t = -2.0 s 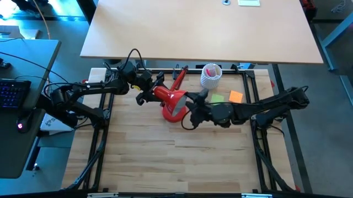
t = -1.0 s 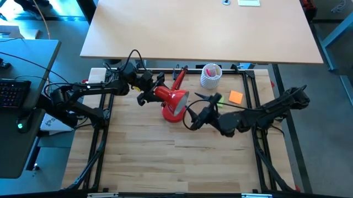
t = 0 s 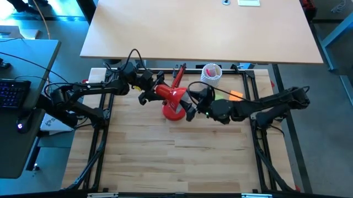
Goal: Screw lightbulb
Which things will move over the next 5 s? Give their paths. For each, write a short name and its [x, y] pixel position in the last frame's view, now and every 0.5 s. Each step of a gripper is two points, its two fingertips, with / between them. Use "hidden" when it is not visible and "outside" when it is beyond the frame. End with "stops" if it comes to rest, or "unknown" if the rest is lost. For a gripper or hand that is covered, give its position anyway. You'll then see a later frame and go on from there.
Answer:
robot's right gripper: [179, 98]/[187, 90] [176, 100]/[182, 89] [179, 100]/[181, 89] [181, 101]/[185, 89] [183, 111]/[191, 97] [182, 102]/[192, 93] [179, 97]/[188, 90] [180, 103]/[188, 90] [191, 99]/[197, 89] [190, 114]/[200, 102] [183, 108]/[191, 100]

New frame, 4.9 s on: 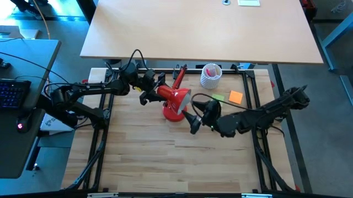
white lightbulb: [184, 100] [184, 100] [185, 100] [186, 99] [188, 98] [190, 99] [191, 101] [191, 100] [191, 100] [191, 101] [190, 97]
robot's left gripper: [173, 92]/[167, 99] [172, 93]/[167, 100] [174, 94]/[168, 101] [175, 92]/[170, 98] [176, 91]/[172, 97] [178, 93]/[174, 100] [178, 95]/[175, 101] [179, 95]/[175, 102] stops
robot's right gripper: [183, 111]/[191, 102] [179, 105]/[188, 96] [181, 103]/[187, 90] [188, 96]/[187, 88] [191, 102]/[196, 91] [194, 122]/[202, 107] [190, 113]/[198, 103] [186, 103]/[195, 96] [184, 103]/[192, 93] [188, 103]/[192, 91] [198, 106]/[202, 96]

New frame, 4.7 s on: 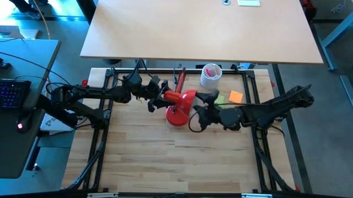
red desk lamp: [179, 101] [179, 98] [179, 94] [179, 91] [179, 92] [179, 96] [179, 102] stops
white lightbulb: [190, 101] [190, 95] [189, 88] [189, 83] [190, 87] [191, 95] [191, 103] stops
robot's left gripper: [179, 97]/[176, 104] [178, 94]/[175, 100] [178, 83]/[176, 88] [177, 80]/[176, 85] [178, 83]/[176, 89] [178, 89]/[175, 96] [178, 98]/[174, 105] stops
robot's right gripper: [192, 103]/[194, 93] [199, 109]/[204, 99] [198, 107]/[205, 96] [188, 120]/[191, 107] [187, 128]/[188, 116] [197, 118]/[199, 106] [198, 116]/[200, 104] [188, 109]/[192, 99] [188, 110]/[191, 96] [192, 120]/[194, 107] [192, 112]/[197, 100]

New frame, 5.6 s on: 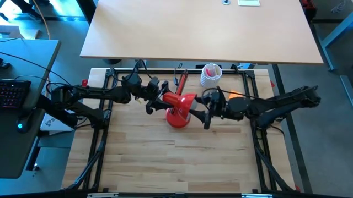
white lightbulb: [191, 105] [191, 103] [190, 103] [191, 103] [191, 103] [190, 103] [190, 105] [189, 108] [188, 110] stops
robot's right gripper: [188, 109]/[192, 99] [188, 107]/[191, 96] [190, 104]/[191, 95] [197, 114]/[203, 101] [190, 107]/[194, 99] [186, 105]/[188, 98] [187, 105]/[190, 94] [185, 109]/[184, 100] [184, 117]/[187, 103] [187, 120]/[195, 109] [182, 115]/[188, 103]

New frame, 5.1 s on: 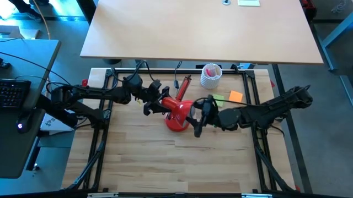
robot's right gripper: [182, 115]/[187, 103] [184, 115]/[187, 104] [188, 114]/[191, 102] [191, 121]/[197, 108] [184, 114]/[191, 105] [183, 108]/[186, 97] [185, 108]/[185, 101] [188, 115]/[192, 103] [185, 117]/[191, 104] [180, 112]/[184, 102] [184, 114]/[187, 104]

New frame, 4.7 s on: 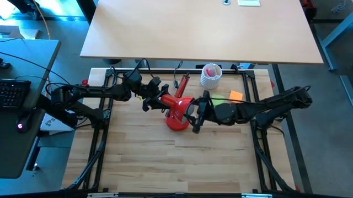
robot's right gripper: [181, 112]/[184, 102] [186, 115]/[188, 105] [183, 113]/[183, 106] [185, 121]/[189, 110] [187, 121]/[193, 109] [184, 112]/[188, 101] [187, 108]/[187, 99] [188, 114]/[190, 102] [197, 122]/[203, 108] [193, 115]/[200, 104] [188, 111]/[194, 100]

